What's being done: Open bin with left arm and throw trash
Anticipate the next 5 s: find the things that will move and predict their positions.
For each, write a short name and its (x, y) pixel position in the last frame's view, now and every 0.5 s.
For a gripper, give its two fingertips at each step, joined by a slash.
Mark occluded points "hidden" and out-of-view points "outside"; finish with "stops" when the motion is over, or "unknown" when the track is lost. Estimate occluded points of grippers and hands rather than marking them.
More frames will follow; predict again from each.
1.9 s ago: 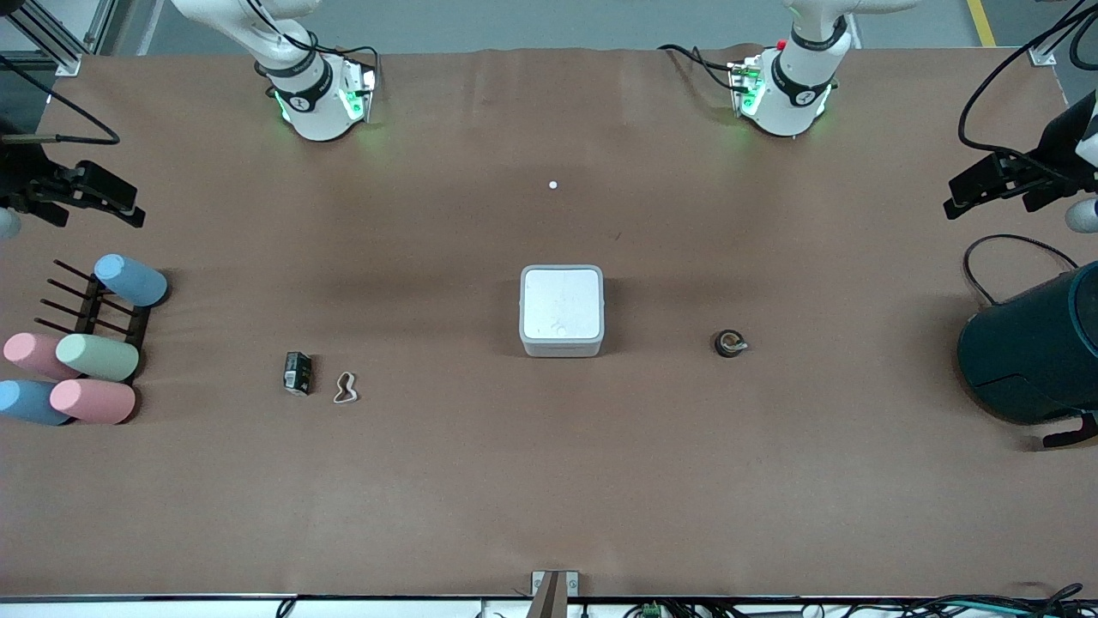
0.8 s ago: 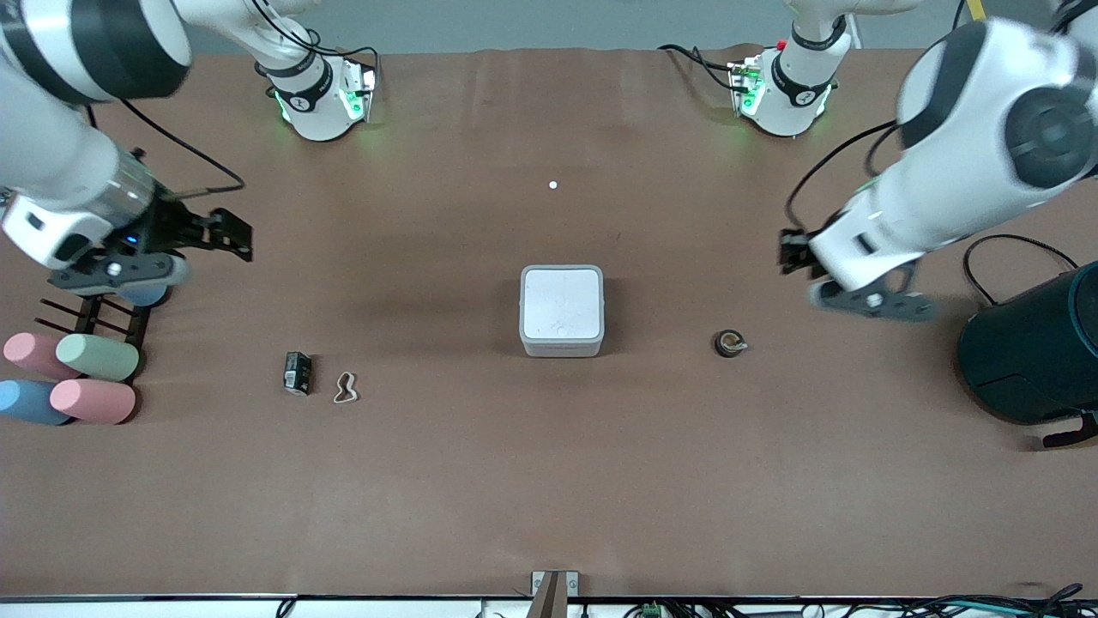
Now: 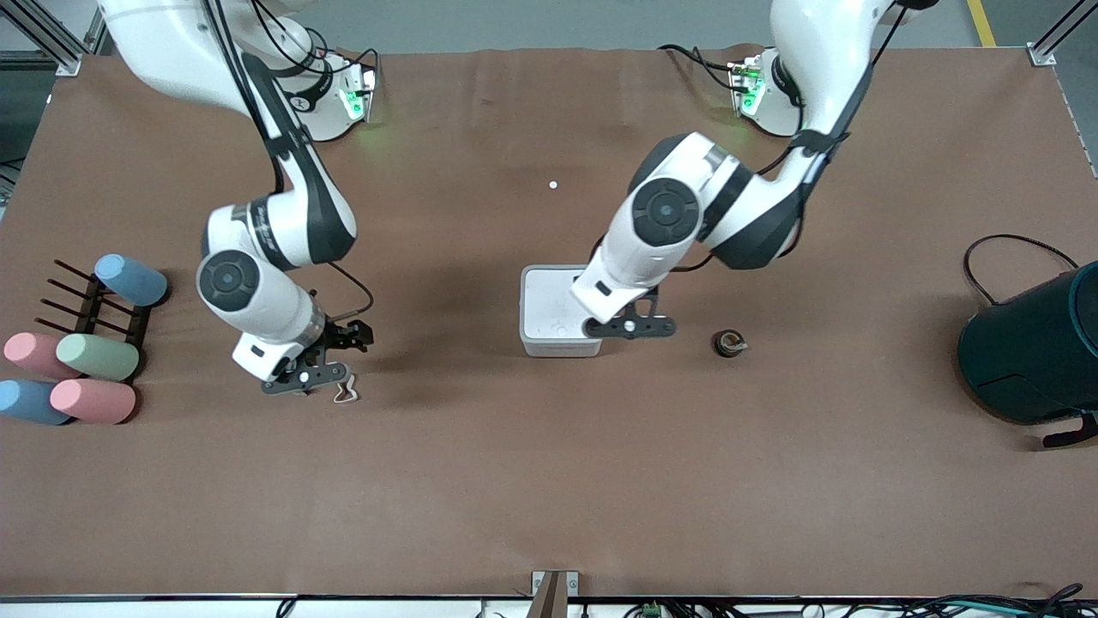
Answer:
white bin lid: (561, 304) (561, 304) (561, 304) (561, 304) (561, 263) stops
pale rubber band: (347, 388) (347, 388) (347, 388) (347, 388) (347, 388) (353, 387) (382, 374) (483, 319) (534, 302) (555, 307) (566, 309)
robot's left gripper: (605, 301)/(606, 301) (577, 321)/(578, 321) (565, 328)/(566, 328) (563, 328)/(563, 328) (631, 319)/(632, 320) (732, 341)/(750, 343) (721, 359)/(768, 362) (695, 340)/(739, 340) (706, 342)/(751, 343) (709, 342)/(752, 342) (721, 345)/(747, 347)
robot's right gripper: (314, 358)/(361, 348) (333, 373)/(374, 364) (327, 382)/(365, 374) (333, 385)/(367, 378) (343, 386)/(359, 383) (349, 387)/(354, 386) (383, 370)/(388, 369) (479, 329)/(483, 330) (540, 294)/(545, 295) (541, 297)/(558, 299) (512, 314)/(548, 318)

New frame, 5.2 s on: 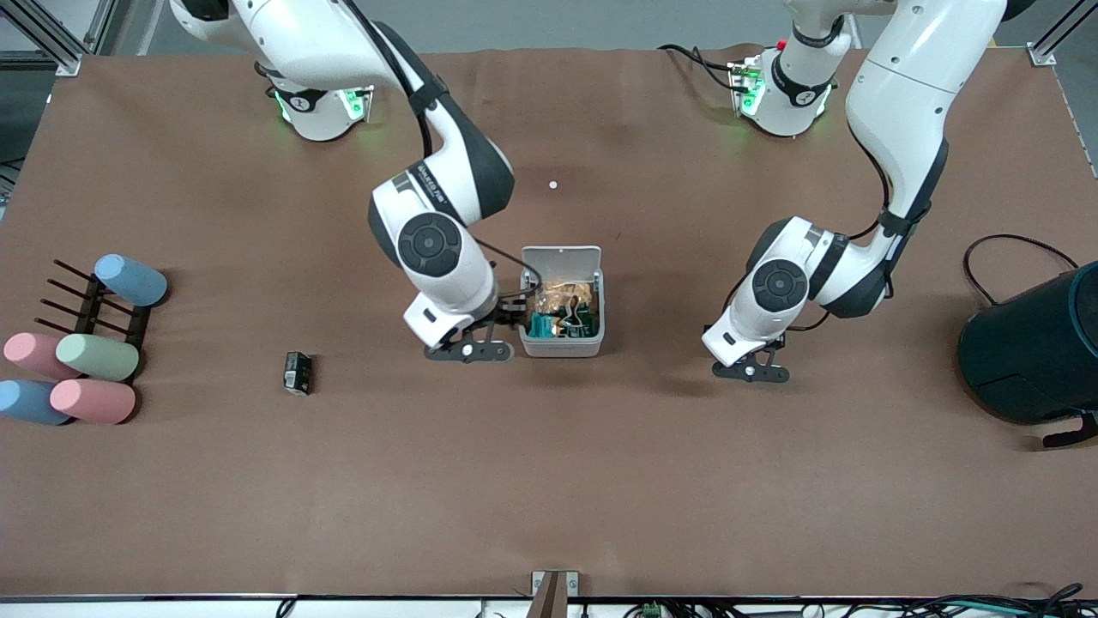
small black carton: (299, 373) (299, 373) (299, 373) (299, 373) (299, 373) (299, 373) (300, 373) (308, 370) (401, 339) (483, 312) (531, 298)
robot's left gripper: (722, 349)/(748, 351) (658, 326)/(688, 326) (572, 314)/(600, 310) (547, 319)/(575, 314) (531, 316)/(577, 308) (590, 328)/(643, 314) (782, 324)/(844, 314) (859, 294)/(927, 281) (911, 241)/(984, 228) (895, 215)/(965, 204) (936, 216)/(1008, 209)
robot's right gripper: (476, 324)/(513, 324) (422, 339)/(461, 336) (364, 356)/(403, 354) (296, 367)/(342, 363) (276, 374)/(320, 369) (271, 377)/(313, 370) (294, 381)/(318, 377) (322, 376)/(331, 375) (397, 353)/(406, 353) (501, 318)/(511, 320) (533, 301)/(544, 303)

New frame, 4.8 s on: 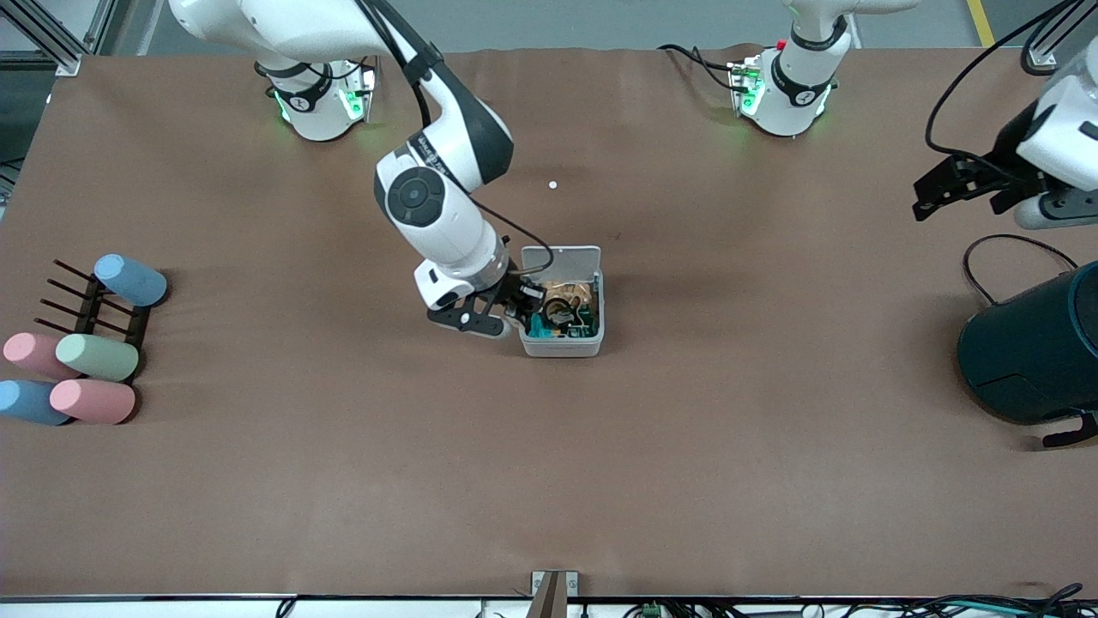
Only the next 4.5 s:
small black carton: (522, 300) (543, 294) (542, 294) (536, 293) stops
robot's right gripper: (521, 309)/(531, 311) (536, 298)/(549, 299) (521, 295)/(557, 301) (516, 293)/(564, 301) (493, 308)/(542, 314) (379, 334)/(432, 333) (251, 331)/(307, 330) (126, 270)/(188, 276) (34, 227)/(104, 235) (18, 225)/(89, 233)

